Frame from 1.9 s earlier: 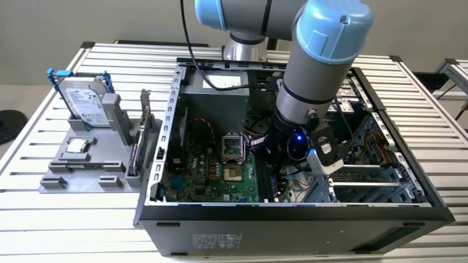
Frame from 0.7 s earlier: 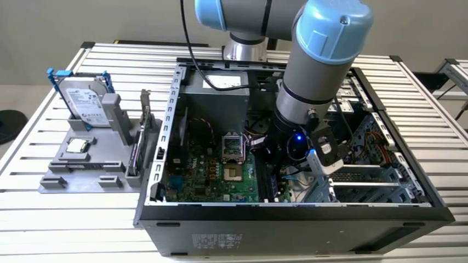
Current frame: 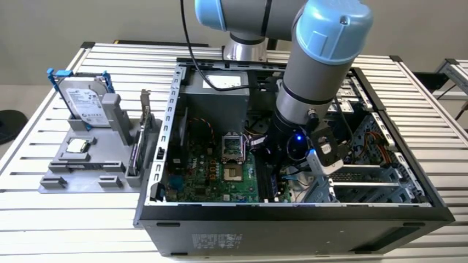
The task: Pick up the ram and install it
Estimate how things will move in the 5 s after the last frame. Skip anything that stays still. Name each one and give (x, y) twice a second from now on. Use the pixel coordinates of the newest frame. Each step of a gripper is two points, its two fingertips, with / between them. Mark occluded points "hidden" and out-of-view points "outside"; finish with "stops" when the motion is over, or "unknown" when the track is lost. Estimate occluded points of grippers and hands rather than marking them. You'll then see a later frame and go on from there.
gripper: (274, 173)/(274, 173) (295, 171)/(255, 169) (295, 171)/(255, 169) (296, 168)/(255, 166) (300, 162)/(257, 160) (302, 158)/(258, 156) (279, 161)/(279, 161) stops

